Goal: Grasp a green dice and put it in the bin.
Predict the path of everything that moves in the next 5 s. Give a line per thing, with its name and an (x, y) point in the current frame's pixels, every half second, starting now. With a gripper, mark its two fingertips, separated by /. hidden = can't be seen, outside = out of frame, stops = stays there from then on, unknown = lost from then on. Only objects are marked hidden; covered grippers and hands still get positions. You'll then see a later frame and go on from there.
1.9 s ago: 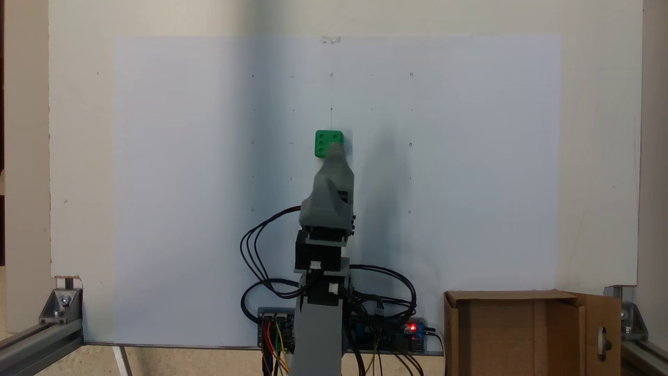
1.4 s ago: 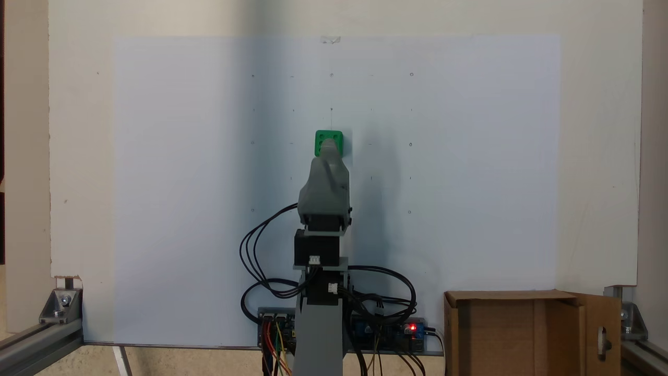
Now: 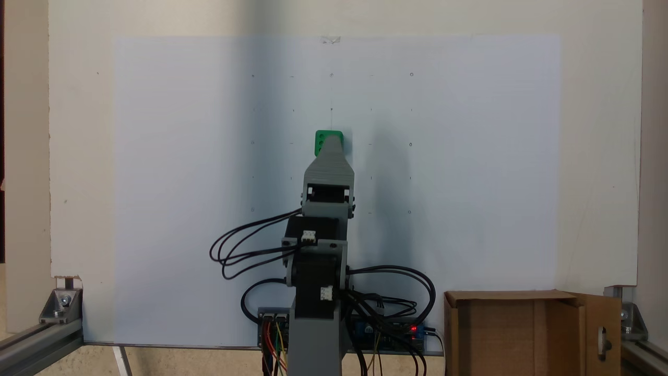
gripper: (329, 134)/(327, 174) (330, 141)/(328, 181) (330, 151)/(327, 194) (334, 145)/(327, 188) (335, 123)/(328, 167) (335, 111)/(328, 155) (337, 114)/(329, 157) (337, 122)/(329, 165) stops

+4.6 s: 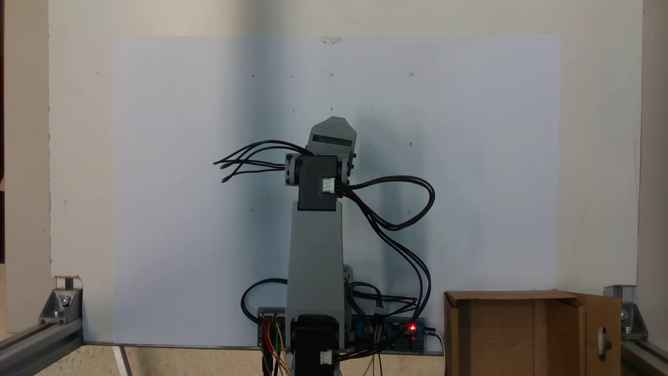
gripper: (334, 123)/(327, 163) (334, 124)/(328, 163) (335, 118)/(328, 157) (331, 118)/(326, 156) (330, 123)/(326, 158) (331, 119)/(326, 154) (330, 121)/(326, 152) (330, 130)/(328, 150) (331, 131)/(328, 151) (344, 126)/(338, 149) (429, 135)/(412, 155)

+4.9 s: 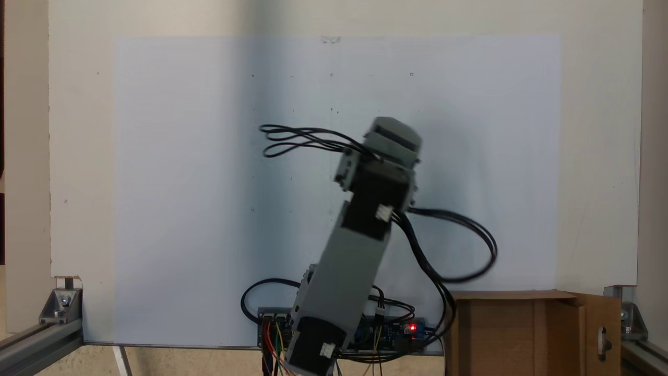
gripper: (389, 130)/(377, 151) (525, 249)/(499, 256) (535, 338)/(508, 336) (527, 363)/(500, 359) (526, 363)/(501, 359) (553, 367)/(501, 360) (601, 370)/(539, 362) (559, 198)/(509, 230) (375, 83)/(366, 135) (334, 84)/(333, 135) (334, 122)/(333, 162)

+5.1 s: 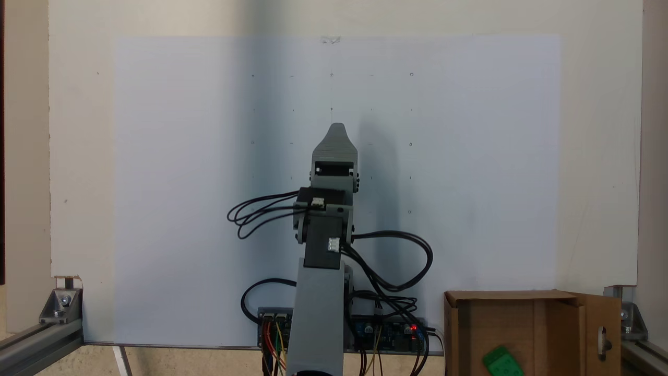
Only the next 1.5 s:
gripper: (334, 122)/(334, 160) (330, 75)/(332, 107) (331, 107)/(333, 132) (329, 141)/(332, 160)

